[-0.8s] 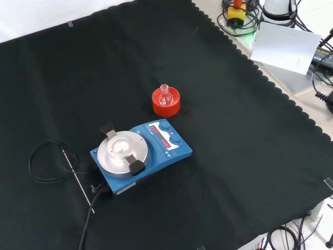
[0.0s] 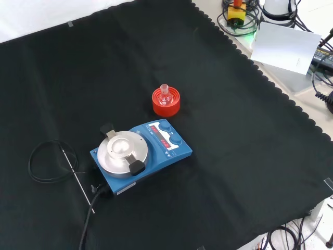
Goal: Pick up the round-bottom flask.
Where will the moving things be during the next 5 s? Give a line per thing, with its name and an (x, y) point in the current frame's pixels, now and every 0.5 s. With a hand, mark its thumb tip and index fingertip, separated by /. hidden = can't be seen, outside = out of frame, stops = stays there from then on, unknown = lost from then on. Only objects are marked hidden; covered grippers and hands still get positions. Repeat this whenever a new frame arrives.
white five-fingered robot hand: outside outside outside outside outside (159, 49)/(132, 48) (168, 60)/(137, 59) (177, 73)/(146, 72) (176, 82)/(147, 81) (173, 87)/(148, 86) (172, 90)/(150, 88)

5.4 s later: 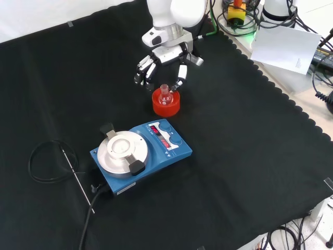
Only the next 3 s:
round-bottom glass flask: (165, 96) (165, 96) (165, 96) (163, 94) (162, 88) (161, 78) (158, 71)
white five-fingered robot hand: (172, 91)/(150, 90) (171, 92)/(152, 90) (171, 93)/(154, 90) (170, 91)/(155, 88) (170, 86)/(155, 82) (169, 76)/(153, 72) (168, 69)/(151, 64)

